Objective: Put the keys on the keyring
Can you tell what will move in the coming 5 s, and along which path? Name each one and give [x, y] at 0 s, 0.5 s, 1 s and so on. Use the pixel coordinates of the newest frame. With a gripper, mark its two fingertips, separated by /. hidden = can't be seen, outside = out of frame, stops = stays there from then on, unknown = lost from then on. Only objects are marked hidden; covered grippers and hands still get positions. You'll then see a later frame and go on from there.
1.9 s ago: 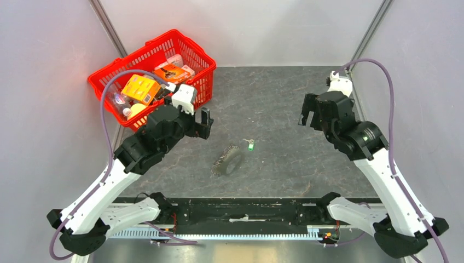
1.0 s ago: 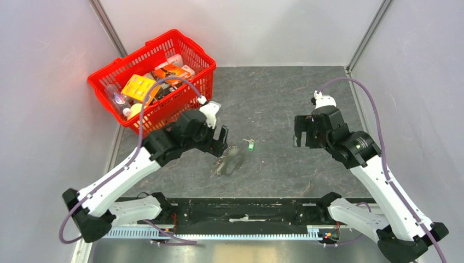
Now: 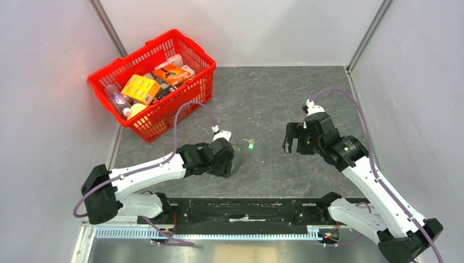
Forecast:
metal keyring holder with rings: [228, 161] [228, 161] [228, 161] [228, 161] [228, 161] [228, 161] [228, 161] [230, 160] [227, 162] hidden [229, 205]
robot's left gripper: [217, 168]/[229, 171] [216, 175]/[222, 176] [217, 176]/[222, 176] [220, 174]/[223, 175] [218, 173]/[221, 173] [218, 173]/[220, 174] [217, 175]/[217, 175] [218, 172]/[218, 172] [221, 168]/[221, 168] [226, 172]/[226, 172] [233, 186]/[233, 186]
robot's right gripper: [284, 145]/[305, 146] [278, 146]/[299, 146] [276, 147]/[296, 147] [275, 147]/[296, 147] [275, 148]/[295, 148] [274, 149]/[294, 148] [273, 149]/[293, 148] [273, 150]/[292, 149] [268, 150]/[287, 147] [258, 163]/[271, 153] [251, 182]/[252, 170]

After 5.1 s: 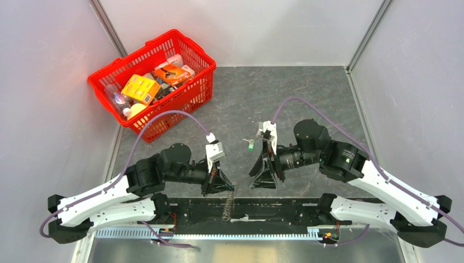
metal keyring holder with rings: [229, 205] [236, 203] [238, 205] [236, 204] [238, 204] [236, 196] [234, 185] [233, 182] [228, 186] stops
robot's left gripper: [234, 188]/[234, 188] [238, 194]/[238, 194] [237, 195]/[237, 195] [237, 195]/[237, 195] [236, 193]/[236, 197] [234, 182]/[234, 191] [230, 171]/[231, 180] [231, 168]/[232, 176] [232, 168]/[232, 175] [232, 170]/[232, 173] [233, 172]/[233, 173]
robot's right gripper: [249, 186]/[249, 175] [241, 194]/[241, 186] [239, 195]/[239, 190] [236, 192]/[236, 190] [236, 193]/[236, 193] [238, 182]/[238, 182] [236, 177]/[236, 177] [234, 174]/[234, 174] stops

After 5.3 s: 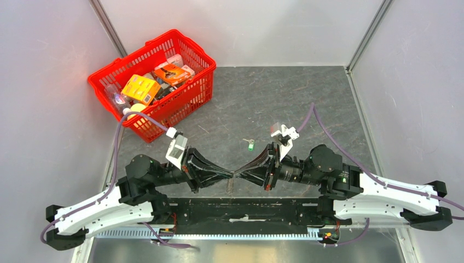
metal keyring holder with rings: [231, 186] [233, 195] [232, 198] [231, 201] [230, 202] stops
robot's left gripper: [233, 174]/[233, 174] [236, 182]/[236, 182] [235, 187]/[235, 187] [229, 189]/[229, 189] stops
robot's right gripper: [234, 172]/[234, 172] [241, 178]/[244, 165] [255, 152]/[269, 140] [259, 139]/[268, 135] [258, 146]/[265, 144] [251, 140]/[257, 137] [249, 140]/[255, 137] [250, 140]/[254, 138] stops

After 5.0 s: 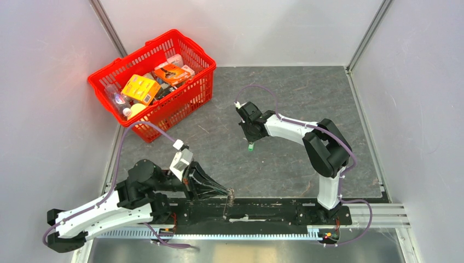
metal keyring holder with rings: [228, 204] [229, 205] [232, 213] [233, 222] [236, 222] [239, 219] [241, 219] [243, 218] [246, 216] [246, 215] [246, 209]
key with green tag: [251, 145] [253, 141] [257, 150] [260, 167] [257, 181] [253, 188] [250, 195] [254, 197] stops
robot's left gripper: [229, 192]/[229, 192] [229, 194]/[229, 194] [233, 201]/[233, 201] [232, 213]/[232, 213] [242, 211]/[242, 211] [244, 209]/[244, 209] [245, 208]/[245, 208] [246, 207]/[246, 207] [248, 205]/[248, 205] [248, 203]/[248, 203] [248, 196]/[248, 196]
robot's right gripper: [253, 139]/[253, 139] [255, 134]/[255, 134] [261, 147]/[261, 147] [263, 162]/[263, 162] [259, 175]/[259, 175] [255, 185]/[255, 185] [252, 191]/[252, 191] [256, 191]/[256, 191] [255, 196]/[255, 196] [255, 200]/[255, 200] [258, 199]/[258, 199]

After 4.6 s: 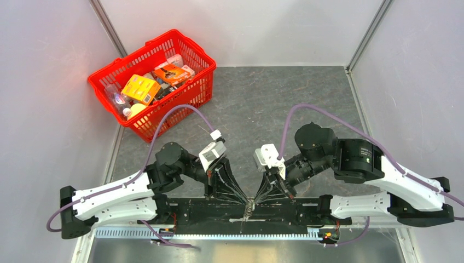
metal keyring holder with rings: [246, 214] [246, 207] [247, 201] [246, 195] [242, 194] [241, 190] [239, 186] [239, 185] [238, 186] [237, 186] [236, 191]
key with green tag: [252, 201] [251, 199] [250, 195] [252, 190] [247, 187] [244, 183] [243, 179] [241, 176] [240, 177] [239, 177] [243, 182]
robot's left gripper: [248, 202]/[248, 202] [248, 191]/[248, 191] [248, 183]/[248, 183] [248, 179]/[248, 179] [246, 179]/[246, 179] [242, 176]/[242, 176] [241, 172]/[241, 172] [239, 169]/[239, 169] [239, 167]/[239, 167] [239, 167]/[239, 167] [241, 173]/[240, 177]
robot's right gripper: [255, 200]/[255, 200] [256, 197]/[256, 197] [252, 191]/[252, 191] [258, 186]/[258, 174] [252, 173]/[254, 165] [249, 171]/[250, 164] [244, 172]/[245, 167] [243, 170]/[244, 168] [242, 169]/[242, 169] [241, 168]/[241, 168] [243, 173]/[243, 173]

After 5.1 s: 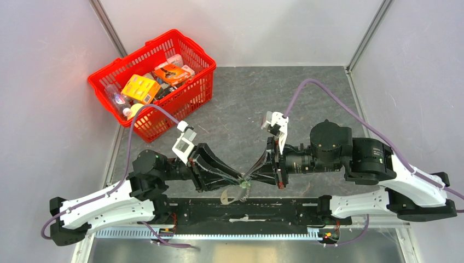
metal keyring holder with rings: [236, 193] [242, 196] [240, 206] [237, 209] [237, 208] [238, 207] [239, 203] [237, 195] [234, 180] [231, 174] [232, 174]
key with green tag: [244, 184] [247, 193] [245, 200] [242, 201] [241, 202] [240, 202] [241, 194] [239, 185] [235, 173] [233, 165] [233, 164]
robot's left gripper: [241, 177]/[240, 181] [238, 184]/[237, 188] [241, 188]/[239, 191] [239, 190]/[237, 193] [237, 194]/[237, 194] [238, 195]/[238, 195] [238, 190]/[238, 190] [236, 179]/[236, 179] [232, 164]/[232, 164] [231, 158]/[231, 158] [230, 157]/[230, 157]
robot's right gripper: [245, 176]/[245, 176] [246, 187]/[246, 187] [247, 196]/[247, 196] [240, 197]/[240, 197] [239, 196]/[239, 196] [239, 196]/[239, 196] [244, 197]/[243, 187] [250, 188]/[251, 175] [243, 172]/[245, 163] [239, 164]/[242, 158] [235, 162]/[236, 159]

